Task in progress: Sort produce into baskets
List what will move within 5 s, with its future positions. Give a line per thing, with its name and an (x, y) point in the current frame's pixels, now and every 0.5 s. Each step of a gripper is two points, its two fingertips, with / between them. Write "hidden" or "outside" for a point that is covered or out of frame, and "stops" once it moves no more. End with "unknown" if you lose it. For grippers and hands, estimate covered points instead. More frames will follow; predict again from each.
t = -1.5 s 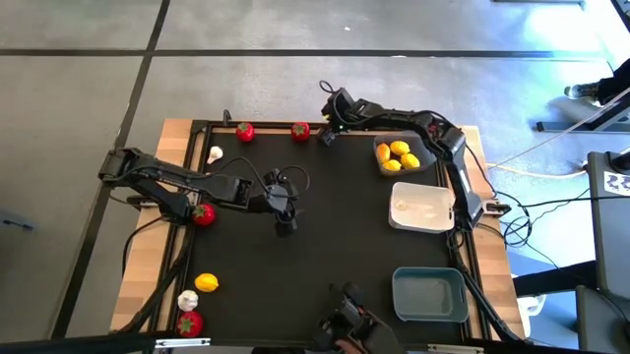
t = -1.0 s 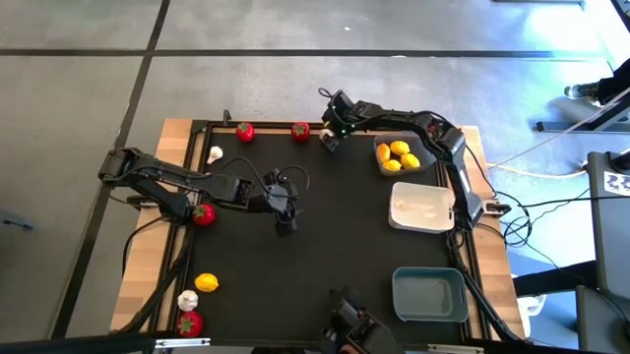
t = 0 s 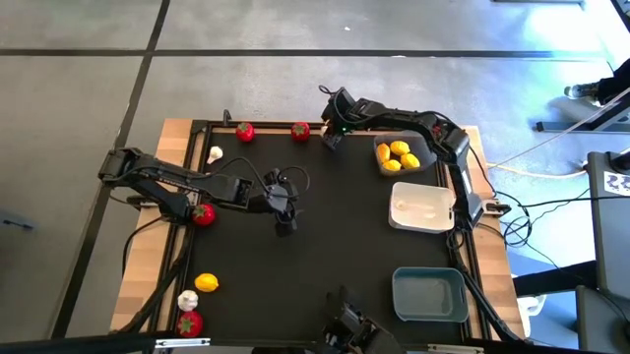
white garlic bulb: (326, 131) (340, 147) (354, 163) (388, 189) (407, 202) hidden hidden hidden hidden (409, 210) (409, 210)
left gripper: (298, 196)/(302, 210) (299, 196)/(303, 212) (300, 196)/(304, 213) (301, 196)/(305, 213) (301, 196)/(305, 213) (302, 196)/(306, 213) (302, 196)/(306, 213) (300, 195)/(304, 212) (291, 189)/(294, 207) (281, 183)/(284, 201) (254, 168)/(262, 185)
right gripper: (330, 126)/(323, 135) (344, 142)/(338, 151) (358, 157)/(352, 167) (391, 183)/(387, 194) (408, 196)/(406, 206) (412, 201)/(408, 210) (409, 200)/(404, 213) (405, 198)/(399, 214) (396, 193)/(390, 209) (388, 187)/(381, 205) (372, 182)/(365, 199)

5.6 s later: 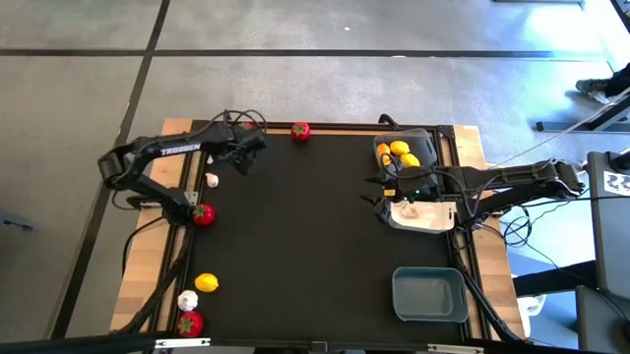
white garlic bulb: (215, 153) (215, 153) (215, 153) hidden hidden hidden hidden (285, 174) (301, 184) (317, 195) (324, 198)
left gripper: (222, 149)/(232, 165) (216, 147)/(225, 164) (213, 147)/(221, 161) (216, 147)/(223, 159) (222, 145)/(229, 157) (231, 148)/(237, 160) (250, 157)/(253, 170) (286, 168)/(285, 181) (302, 179)/(301, 192) (318, 190)/(316, 204) (324, 192)/(322, 207)
right gripper: (364, 179)/(359, 196) (364, 179)/(359, 196) (364, 181)/(358, 197) (364, 182)/(358, 198) (364, 182)/(358, 198) (364, 182)/(358, 198) (364, 182)/(358, 198) (358, 184)/(353, 200) (342, 189)/(337, 206) (325, 194)/(321, 211) (327, 195)/(323, 209)

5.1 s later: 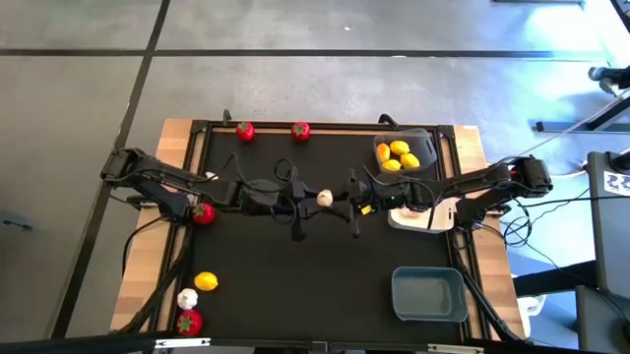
white garlic bulb: (325, 199) (340, 196) (355, 193) (378, 193) hidden hidden hidden hidden hidden (417, 209) (416, 208)
left gripper: (325, 193)/(323, 207) (319, 193)/(318, 210) (313, 194)/(313, 212) (311, 194)/(313, 213) stops
right gripper: (327, 196)/(323, 208) (343, 193)/(339, 205) (359, 191)/(356, 201) (389, 191)/(386, 201) (417, 197)/(414, 206) (416, 202)/(413, 211) (415, 202)/(412, 211) (416, 200)/(411, 213) (415, 198)/(409, 213) (399, 187)/(393, 202) (380, 177)/(374, 186)

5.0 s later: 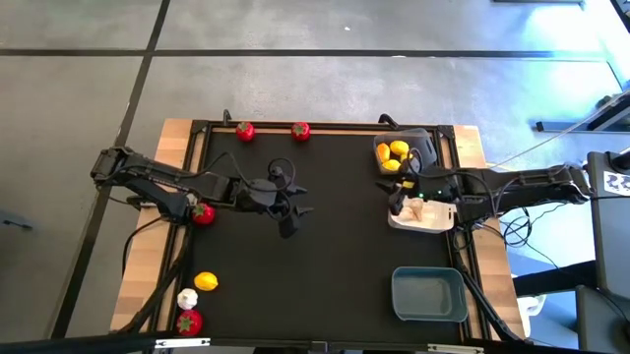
white garlic bulb: (211, 179) hidden hidden (211, 179) (211, 179) (211, 179) (211, 179) hidden hidden hidden (283, 189)
left gripper: (308, 191)/(315, 208) (291, 179)/(298, 197) (261, 166)/(267, 182) (229, 167)/(234, 183) (213, 170)/(220, 185) (209, 171)/(217, 187) (209, 173)/(216, 185) (210, 173)/(216, 183) (221, 171)/(226, 181) (247, 174)/(250, 185) (283, 184)/(281, 195)
right gripper: (380, 177)/(374, 186) (371, 180)/(365, 191) (358, 183)/(353, 191) (357, 185)/(352, 194) (357, 185)/(352, 194) (357, 185)/(352, 194) (357, 185)/(352, 194) (357, 185)/(352, 194) (356, 185)/(351, 195) (347, 186)/(343, 203) (332, 184)/(328, 204)

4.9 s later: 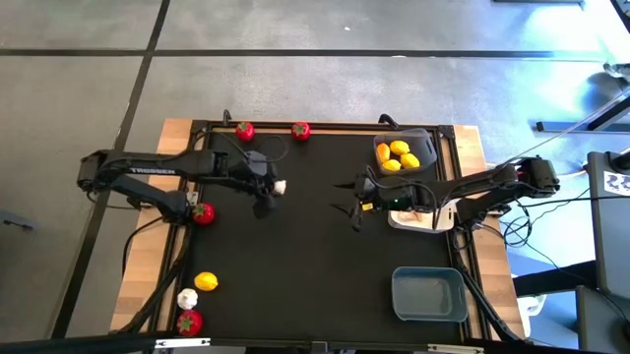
white garlic bulb: (279, 187) (298, 198) (315, 204) (314, 206) (325, 202) (374, 196) (405, 204) hidden hidden hidden hidden
left gripper: (280, 182)/(278, 193) (298, 193)/(295, 205) (314, 199)/(310, 210) (313, 201)/(309, 213) (305, 200)/(303, 218) (299, 197)/(301, 215) (299, 197)/(301, 215) (299, 197)/(301, 215) (299, 197)/(301, 215) (295, 200)/(297, 218) (273, 219)/(273, 238)
right gripper: (333, 185)/(329, 205) (330, 183)/(325, 201) (317, 196)/(318, 209) (319, 202)/(319, 206) (331, 198)/(331, 202) (381, 194)/(381, 198) (411, 203)/(409, 206) (410, 200)/(408, 206) (410, 198)/(407, 206) (401, 189)/(396, 201) (371, 191)/(368, 201)

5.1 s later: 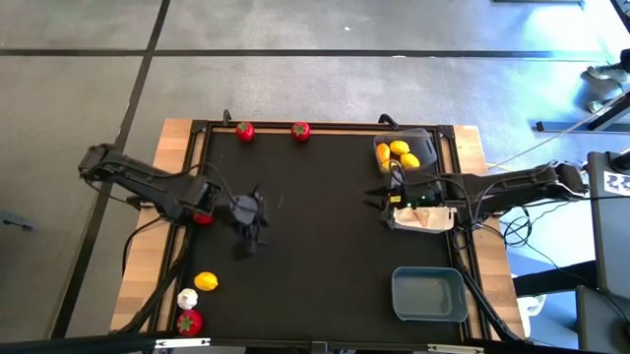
yellow lemon: (206, 281) hidden hidden hidden hidden (222, 261) (266, 225) (287, 203) (299, 196) (309, 196) (316, 197)
left gripper: (268, 224)/(267, 243) (244, 248)/(234, 262) (220, 272)/(201, 280) (220, 270)/(201, 279) (226, 263)/(208, 273) (231, 256)/(215, 266) (270, 217)/(263, 234) (292, 195)/(290, 211) (302, 186)/(301, 205) (312, 187)/(312, 205) (318, 189)/(318, 206)
right gripper: (364, 192)/(362, 202) (361, 194)/(359, 204) (358, 197)/(355, 206) (357, 198)/(354, 207) (357, 198)/(354, 207) (357, 198)/(354, 207) (354, 191)/(348, 207) (340, 187)/(337, 207) (328, 190)/(325, 210) (322, 196)/(320, 216) (319, 197)/(317, 212)

